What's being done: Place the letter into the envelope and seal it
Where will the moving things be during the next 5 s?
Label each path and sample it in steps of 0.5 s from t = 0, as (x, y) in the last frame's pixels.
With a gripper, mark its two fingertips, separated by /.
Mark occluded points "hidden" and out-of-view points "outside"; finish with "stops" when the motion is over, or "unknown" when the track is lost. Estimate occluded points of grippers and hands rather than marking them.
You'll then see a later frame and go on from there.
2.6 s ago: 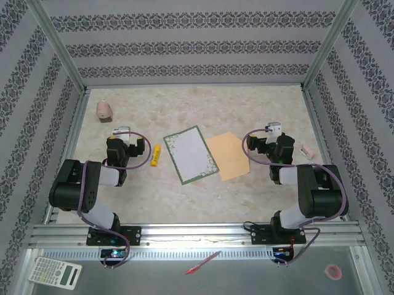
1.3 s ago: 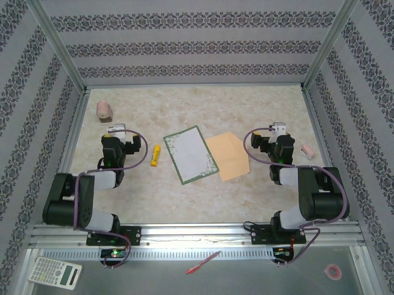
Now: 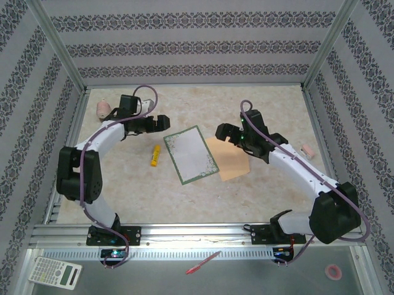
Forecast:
robot's left gripper: (152, 127)/(168, 124) (155, 131)/(171, 128) (158, 134)/(174, 132) (162, 138)/(177, 137) (164, 139)/(178, 138) (167, 138)/(177, 138) (169, 137)/(175, 137) (170, 133)/(170, 133) (168, 128)/(168, 128) (177, 126)/(177, 126) (185, 137)/(185, 137)
robot's right gripper: (220, 132)/(239, 139) (205, 152)/(223, 160) (200, 155)/(216, 164) (197, 156)/(213, 165) (197, 158)/(213, 167) (197, 158)/(213, 167) (197, 158)/(213, 167) (197, 158)/(213, 166) (198, 145)/(214, 153) (203, 116)/(217, 130) (201, 119)/(213, 134)

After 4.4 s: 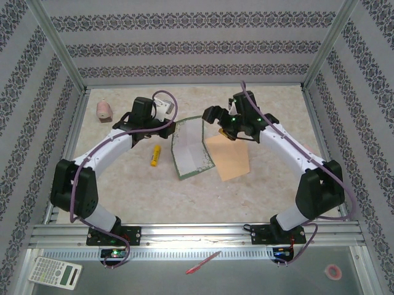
green-bordered white letter: (190, 147) (193, 153) (195, 159) (195, 159) (195, 160) (195, 160) (196, 160) (201, 156) (201, 144) (196, 127) (191, 115)
robot's left gripper: (175, 126)/(175, 126) (185, 136)/(185, 136) (189, 143)/(189, 143) (190, 145)/(190, 145) (190, 147)/(190, 147) (189, 147)/(189, 147) (186, 142)/(190, 148) (179, 129)/(191, 143) (158, 119)/(178, 130) (159, 119)/(174, 120) (166, 118)/(178, 116)
robot's right gripper: (204, 119)/(219, 131) (202, 122)/(214, 137) (202, 124)/(215, 138) (200, 130)/(210, 142) (202, 135)/(206, 140) (203, 137)/(203, 137) (204, 136)/(204, 136) (206, 135)/(206, 135) (205, 125)/(205, 125) (200, 111)/(200, 111) (193, 103)/(193, 103)

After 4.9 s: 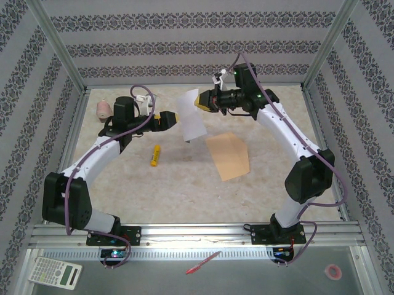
green-bordered white letter: (191, 116) (187, 112) (183, 111) (182, 111) (181, 111) (180, 110) (182, 108) (182, 107) (182, 103) stops
robot's left gripper: (164, 118)/(177, 117) (171, 112)/(178, 109) (175, 107)/(178, 103) (174, 103)/(176, 101) (175, 104)/(177, 103) (175, 106)/(176, 105) (175, 105)/(176, 105) (175, 103)/(175, 103) (174, 100)/(174, 100) (173, 97)/(173, 97) (173, 96)/(173, 96)
robot's right gripper: (195, 104)/(195, 104) (190, 99)/(190, 99) (190, 98)/(190, 98) (195, 103)/(195, 103) (195, 105)/(195, 105) (197, 103)/(197, 103) (197, 99)/(201, 104) (197, 102)/(204, 110) (198, 106)/(203, 109) (192, 109)/(195, 110) (191, 110)/(191, 110)

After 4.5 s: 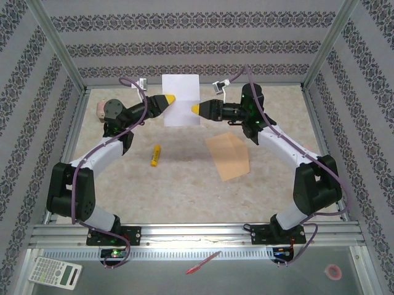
green-bordered white letter: (181, 100) (181, 103) (181, 106) (181, 108) (178, 103) (168, 98) (159, 94) (163, 91) (167, 93) (169, 94) (170, 93)
robot's left gripper: (173, 97)/(173, 97) (173, 96)/(173, 96) (172, 97)/(172, 96) (167, 90)/(167, 90) (165, 89)/(165, 89) (149, 86)/(149, 86) (137, 86)/(137, 86) (144, 86)/(144, 86) (148, 87)/(148, 87) stops
robot's right gripper: (192, 109)/(195, 110) (191, 110)/(191, 110) (191, 114)/(191, 114) (192, 119)/(192, 119) (192, 114)/(193, 115) (204, 107)/(210, 113) (188, 111)/(194, 119) (180, 100)/(182, 107) (176, 96)/(177, 102) (177, 98)/(177, 101) (178, 101)/(178, 103)

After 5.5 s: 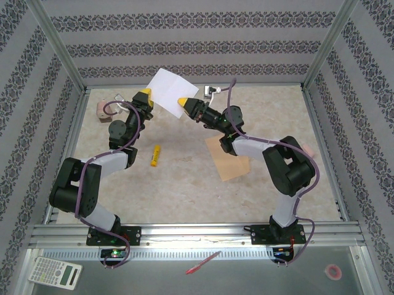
green-bordered white letter: (172, 93) (183, 87) (190, 100) (186, 110) (180, 113) (178, 113) (176, 112) (175, 113) (175, 112) (176, 110) (176, 107)
robot's left gripper: (149, 90)/(148, 89) (150, 100)/(144, 90) (140, 91)/(149, 82) (156, 108)/(167, 104) (163, 112)/(173, 109) (167, 110)/(175, 106) (171, 104)/(175, 100) (172, 104)/(174, 101) (171, 106)/(175, 104) (171, 111)/(176, 110) (173, 110)/(175, 109)
robot's right gripper: (180, 100)/(180, 100) (190, 93)/(190, 93) (198, 101)/(198, 101) (195, 115)/(195, 115) (183, 118)/(183, 118) (179, 117)/(179, 117) (177, 116)/(177, 116) (176, 117)/(176, 117) (176, 116)/(176, 116) (177, 112)/(177, 112) (177, 111)/(177, 111)

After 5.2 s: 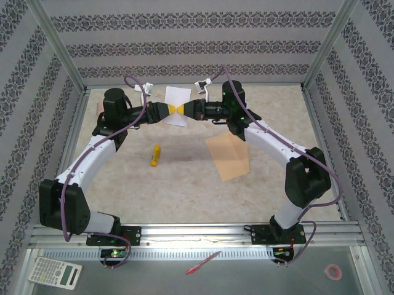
green-bordered white letter: (177, 106) (177, 102) (179, 97) (182, 97) (182, 99) (182, 101) (184, 113) (185, 114) (183, 109) (184, 120) (185, 132)
robot's left gripper: (174, 109)/(175, 109) (174, 108)/(174, 108) (175, 100)/(175, 100) (179, 100)/(179, 100) (179, 102)/(179, 102) (179, 102)/(179, 102) (178, 99)/(179, 99) (177, 99)/(177, 99) (173, 95)/(173, 95) (166, 94)/(170, 92) (149, 101)/(159, 98)
robot's right gripper: (178, 110)/(178, 110) (180, 106)/(183, 108) (199, 101)/(204, 102) (188, 107)/(193, 107) (186, 104)/(187, 104) (187, 105)/(187, 105) (189, 117)/(189, 117) (191, 117)/(191, 117) (191, 119)/(191, 119) (192, 121)/(192, 121) (189, 141)/(189, 141)

